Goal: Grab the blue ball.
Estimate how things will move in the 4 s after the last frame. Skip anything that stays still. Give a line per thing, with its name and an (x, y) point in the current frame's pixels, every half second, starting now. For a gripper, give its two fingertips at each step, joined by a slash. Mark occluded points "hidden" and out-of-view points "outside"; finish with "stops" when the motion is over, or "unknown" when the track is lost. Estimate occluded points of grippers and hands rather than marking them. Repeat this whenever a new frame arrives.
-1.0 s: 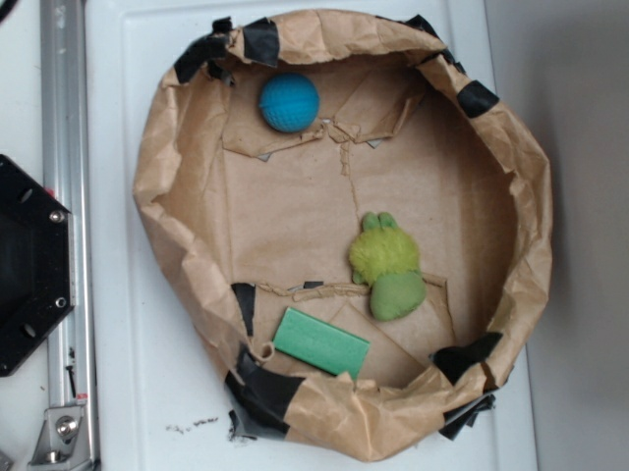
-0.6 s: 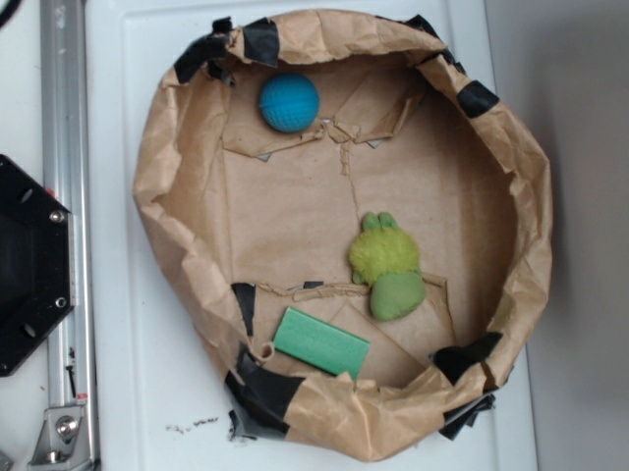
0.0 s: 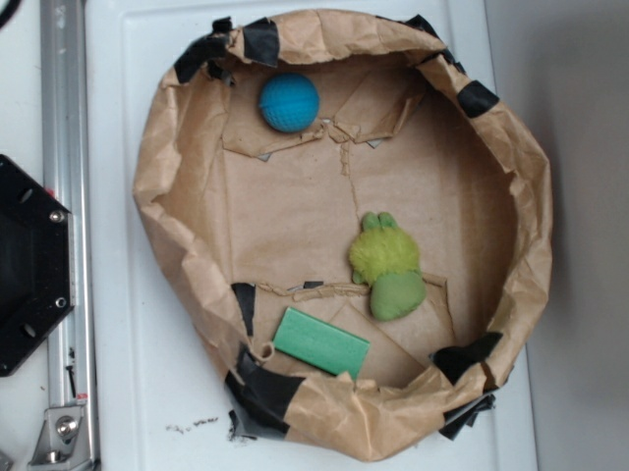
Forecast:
blue ball: (289, 102) (289, 102) hidden hidden hidden (289, 102) hidden (325, 90) (399, 126)
black robot gripper: outside outside (319, 216)/(369, 113) (276, 185)/(328, 84) (266, 147)/(314, 66) (274, 135)/(308, 65) (281, 122)/(307, 66) (306, 122)/(334, 58) (382, 167)/(403, 82)

